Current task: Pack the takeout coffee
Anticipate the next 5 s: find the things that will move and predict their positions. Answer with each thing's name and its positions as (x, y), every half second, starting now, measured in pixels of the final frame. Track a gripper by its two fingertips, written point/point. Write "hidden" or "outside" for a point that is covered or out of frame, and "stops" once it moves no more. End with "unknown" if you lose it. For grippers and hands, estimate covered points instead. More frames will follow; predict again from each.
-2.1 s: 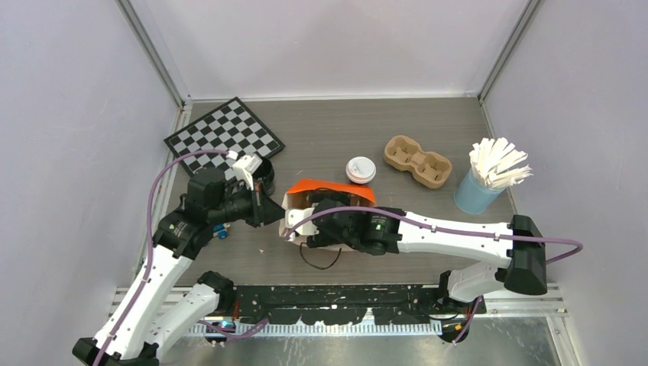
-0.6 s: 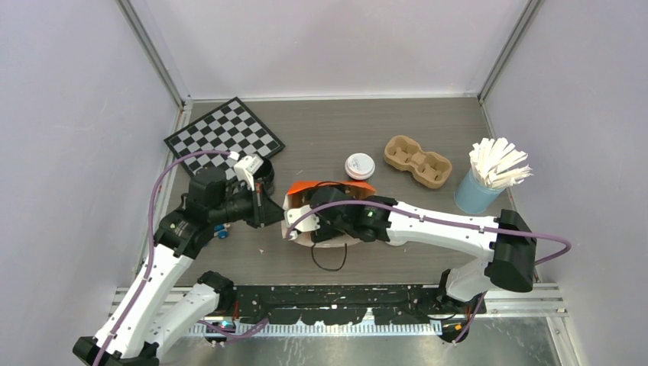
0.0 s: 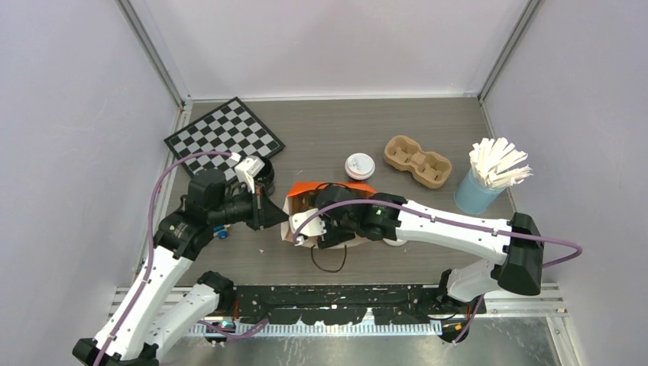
robot's right gripper: (336, 225)/(330, 198) (334, 224)/(326, 198) (335, 221)/(327, 195) (345, 220)/(338, 194) (349, 220)/(342, 195) (348, 219)/(342, 194) (347, 217)/(343, 192) (348, 214)/(346, 189) (347, 212)/(346, 187) (347, 214)/(346, 187) (346, 217)/(343, 189)

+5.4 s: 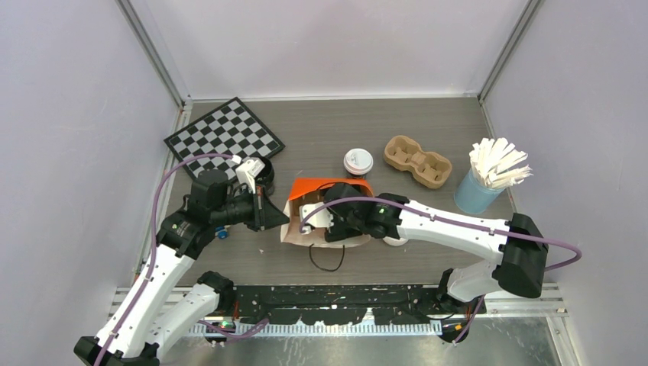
robot's left gripper: (288, 218)/(289, 218) (288, 218)/(289, 218) (289, 218)/(289, 218) (289, 218)/(290, 218) (290, 219)/(290, 219) (290, 218)/(290, 218) (289, 218)/(290, 218) (289, 217)/(289, 217) (289, 209)/(290, 209) (285, 209)/(285, 209) (280, 205)/(281, 204)
robot's right gripper: (347, 220)/(344, 190) (346, 215)/(345, 195) (343, 208)/(343, 199) (342, 203)/(343, 195) (342, 198)/(342, 190) (344, 194)/(345, 187) (348, 199)/(349, 190) (342, 199)/(344, 188) (323, 207)/(326, 191) (317, 175)/(326, 157) (344, 124)/(362, 114)

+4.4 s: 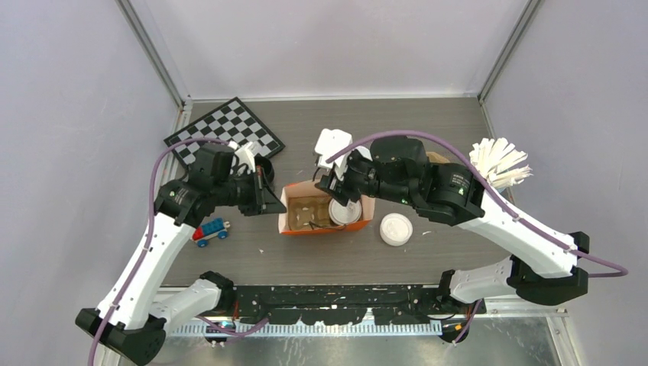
robot's left gripper: (285, 209)/(285, 209) (281, 205)/(281, 205) (274, 206)/(279, 205) (252, 203)/(283, 201) (233, 208)/(266, 206) (228, 216)/(262, 211) (231, 215)/(263, 208) (232, 214)/(264, 207) stops
robot's right gripper: (316, 183)/(324, 164) (335, 134)/(352, 123) (371, 113)/(400, 109) (358, 149)/(385, 145) (352, 152)/(378, 146) (349, 153)/(374, 146) (347, 153)/(371, 146) (345, 154)/(370, 146) (347, 158)/(372, 149) stops

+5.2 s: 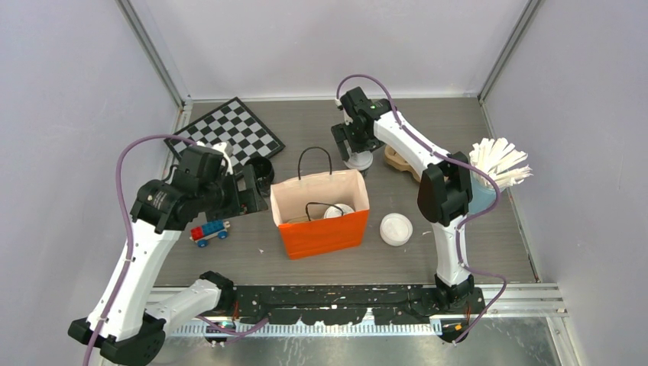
black coffee cup with white lid: (357, 160) (360, 162) (369, 129) (370, 119) (360, 134) (349, 150) (339, 166) (331, 173) (326, 185) (325, 194) hidden
robot's left gripper: (236, 212)/(266, 206) (235, 211)/(265, 204) (247, 199)/(272, 192) (261, 195)/(279, 191) (282, 180)/(289, 180) (280, 168)/(297, 166) (280, 161)/(302, 157) (273, 168)/(295, 163) (276, 181)/(291, 177) (280, 181)/(287, 180) (291, 176)/(291, 176)
robot's right gripper: (346, 160)/(370, 151) (349, 161)/(371, 153) (358, 126)/(384, 118) (375, 116)/(403, 101) (365, 155)/(384, 130) (358, 176)/(373, 150) (346, 182)/(360, 156) (340, 180)/(353, 152) (330, 197)/(338, 166) (327, 209)/(332, 178) (325, 201)/(331, 169)

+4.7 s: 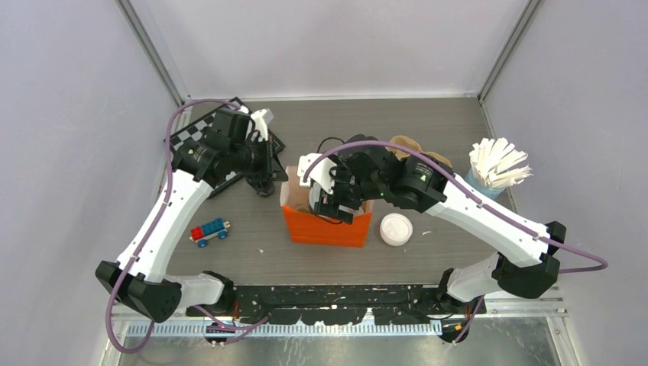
robot's left gripper: (286, 177)/(287, 177) (293, 174)/(293, 174) (293, 174)/(294, 174) (278, 188)/(289, 189) (277, 191)/(289, 191) (273, 197)/(287, 197) (269, 203)/(285, 203) (266, 209)/(283, 208) (264, 206)/(281, 205) (265, 204)/(281, 202) (277, 194)/(289, 192)
robot's right gripper: (327, 210)/(332, 179) (325, 195)/(331, 163) (325, 202)/(329, 170) (325, 214)/(327, 183) (329, 218)/(333, 187) (327, 220)/(333, 189) (326, 223)/(332, 192) (328, 223)/(334, 193) (328, 226)/(334, 195) (330, 227)/(337, 197) (332, 230)/(340, 199)

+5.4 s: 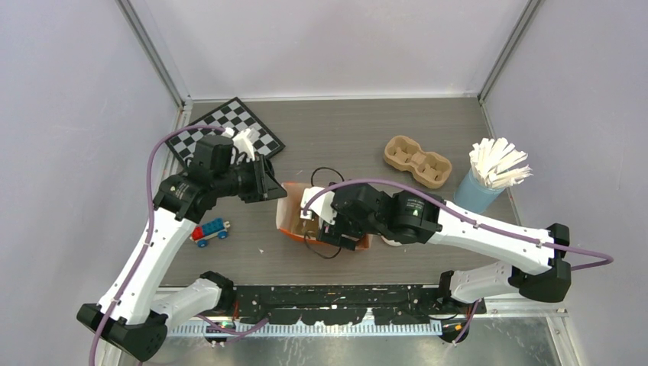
orange paper bag: (324, 216) (326, 213) (330, 198) (333, 200) (332, 203) (331, 204) (330, 207) stops
robot's left gripper: (282, 193)/(286, 192) (287, 188)/(287, 188) (290, 178)/(291, 178) (283, 188)/(291, 189) (281, 203)/(293, 203) (283, 203)/(293, 203) (280, 205)/(290, 205) (284, 206)/(285, 206) (285, 207)/(285, 207) (281, 209)/(287, 209) (281, 210)/(289, 209)
robot's right gripper: (334, 234)/(341, 204) (331, 220)/(339, 191) (334, 198)/(343, 170) (335, 213)/(341, 184) (326, 215)/(330, 186) (320, 214)/(324, 185) (314, 220)/(319, 191) (315, 222)/(320, 193) (318, 222)/(322, 194) stops

